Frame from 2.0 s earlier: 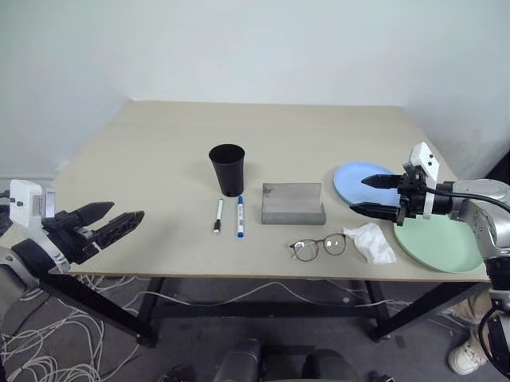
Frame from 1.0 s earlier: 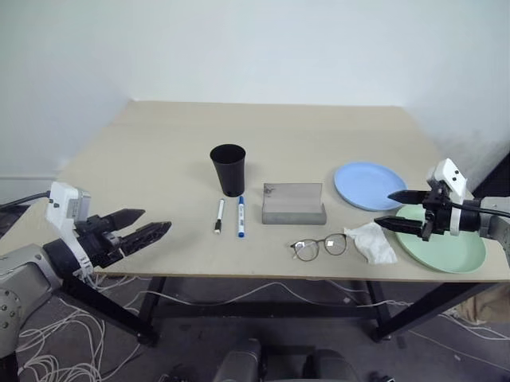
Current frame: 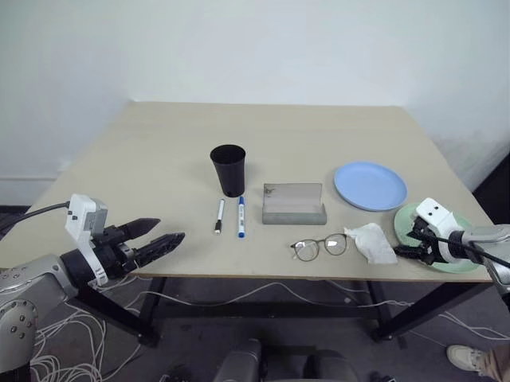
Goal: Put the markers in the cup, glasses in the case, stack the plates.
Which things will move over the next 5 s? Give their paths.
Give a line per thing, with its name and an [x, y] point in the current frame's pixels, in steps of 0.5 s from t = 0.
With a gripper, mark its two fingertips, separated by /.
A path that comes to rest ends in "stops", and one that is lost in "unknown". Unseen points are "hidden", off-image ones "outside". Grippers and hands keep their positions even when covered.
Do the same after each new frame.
green plate: [439, 238] [435, 220] [472, 210] [425, 190] [368, 167] [362, 177] stops
crumpled white tissue: [372, 243] [369, 241] [371, 241] [366, 240] [364, 240] [364, 240] [365, 240] [366, 240] [366, 240] [364, 233] [360, 199]
left gripper: [161, 220]/[185, 234] [159, 217]/[184, 231] [158, 215]/[183, 229] [157, 216]/[183, 230] [157, 217]/[183, 231] [157, 217]/[184, 230] [156, 213]/[183, 227] [158, 205]/[185, 224] [163, 200]/[188, 224] [166, 199]/[190, 224] [168, 198]/[191, 223]
right gripper: [407, 233]/[393, 250] [411, 216]/[405, 230] [426, 214]/[424, 218] [391, 194]/[388, 198] [348, 172]/[345, 177] [341, 179]/[337, 188] [349, 171]/[340, 185] [358, 201]/[351, 216] [359, 228]/[354, 241] [362, 237]/[357, 245] [356, 202]/[353, 208]

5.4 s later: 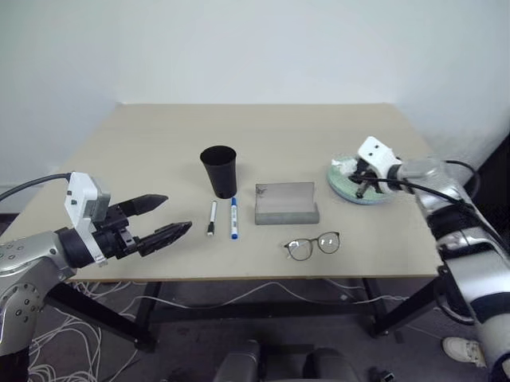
green plate: [364, 178] [364, 178] [364, 178] [368, 179] [372, 179] stops
crumpled white tissue: [356, 172] [359, 177] [363, 180] [367, 180] [371, 182] stops
dark-rimmed glasses: [314, 246] [314, 246] [314, 246] [318, 246] [322, 246] [324, 245] [326, 243] [312, 235] [295, 200] [296, 198] [296, 204]
grey glasses case: [287, 204] [285, 204] [287, 204] [291, 204] [295, 204] stops
black-capped white marker: [212, 218] [212, 218] [213, 218] [217, 217] [221, 215] [223, 215] [223, 215] hidden [225, 215] hidden hidden
blue-capped white marker: [233, 218] [233, 218] [235, 218] [237, 217] hidden hidden hidden [244, 216] stops
left gripper: [169, 197]/[192, 223] [182, 191]/[205, 218] [246, 196]/[262, 223] [297, 213]/[306, 237] [316, 231]/[321, 250] [327, 238]/[330, 254] [330, 237]/[332, 247] [317, 231]/[318, 236] [299, 195]/[302, 200] [302, 196]/[303, 200] [301, 204]/[303, 208]
right gripper: [351, 174]/[349, 178] [350, 161]/[344, 169] [354, 182]/[350, 194] [358, 201]/[356, 214] [359, 203]/[357, 216] [359, 207]/[356, 219] [359, 207]/[356, 219] [358, 208]/[354, 220] [353, 207]/[349, 219] [352, 209]/[348, 221] [352, 212]/[349, 224]

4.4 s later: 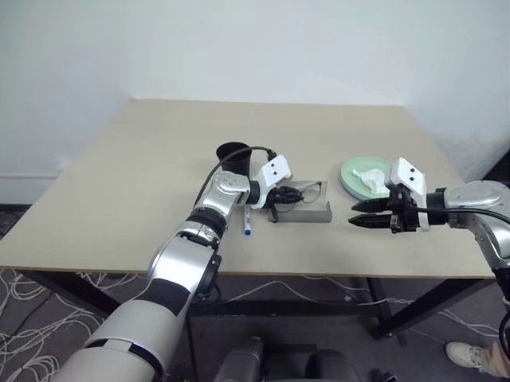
dark-rimmed glasses: [296, 197] [296, 203] [295, 210] [293, 230] [295, 238] [294, 240] [293, 241] [293, 241] [292, 242] [291, 243] hidden
grey glasses case: [298, 203] [298, 202] [298, 203] [296, 223] [298, 236] [298, 237] [298, 238] [298, 239] [296, 242] [293, 246] [293, 247]
left gripper: [302, 194]/[304, 198] [302, 202]/[303, 206] [300, 211]/[300, 215] [296, 227]/[297, 233] [298, 236]/[298, 241] [304, 215]/[304, 227] [303, 191]/[304, 200] [301, 195]/[302, 199] [296, 212]/[297, 217] [288, 227]/[289, 231] [268, 211]/[270, 214]

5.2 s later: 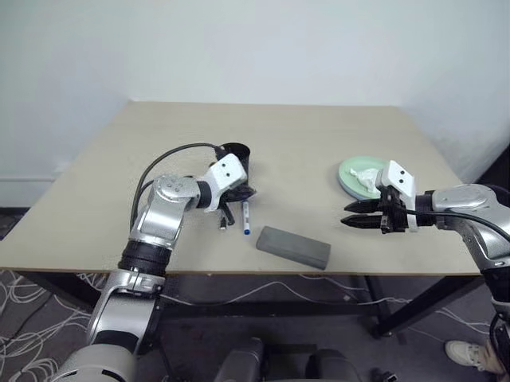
black-capped white marker: [225, 214] [226, 213] [226, 213] [226, 213] [227, 213] [232, 219] [265, 146] [239, 116] hidden hidden hidden
left gripper: [253, 189]/[256, 193] [219, 191]/[238, 197] [220, 213]/[237, 216] [222, 214]/[232, 216] [224, 215]/[229, 216] [228, 218]/[233, 222] [261, 148]/[266, 151] [235, 120]/[242, 121] [223, 129]/[246, 130] [229, 153]/[254, 155] [241, 191]/[262, 194]
right gripper: [343, 208]/[340, 220] [335, 208]/[332, 220] [334, 206]/[331, 218] [334, 205]/[331, 217] [334, 205]/[331, 216] [331, 201]/[328, 213] [331, 201]/[328, 213] [329, 201]/[326, 213] stops

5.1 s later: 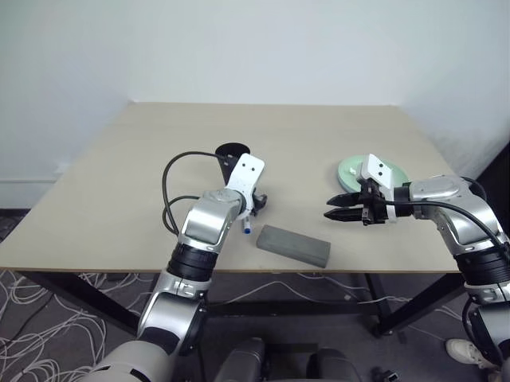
blue-capped white marker: [246, 213] [247, 213] [253, 209] [257, 177] [245, 98] [226, 116] [230, 134] [230, 133] [230, 125] [236, 146] [231, 165]
left gripper: [243, 199]/[264, 202] [242, 215]/[257, 218] [249, 210]/[254, 213] [252, 180]/[258, 183] [240, 109]/[247, 110] [222, 124]/[229, 124] [226, 142]/[233, 143] [227, 142]/[234, 143] [225, 130]/[234, 130] [224, 135]/[241, 136] [207, 139]/[232, 143]
right gripper: [327, 203]/[324, 214] [327, 203]/[324, 214] [327, 203]/[323, 214] [326, 201]/[323, 213] [325, 194]/[321, 206] [323, 166]/[320, 179] [324, 161]/[320, 174] [323, 162]/[320, 174] [321, 166]/[318, 179] [318, 168]/[315, 180] [317, 169]/[314, 181]

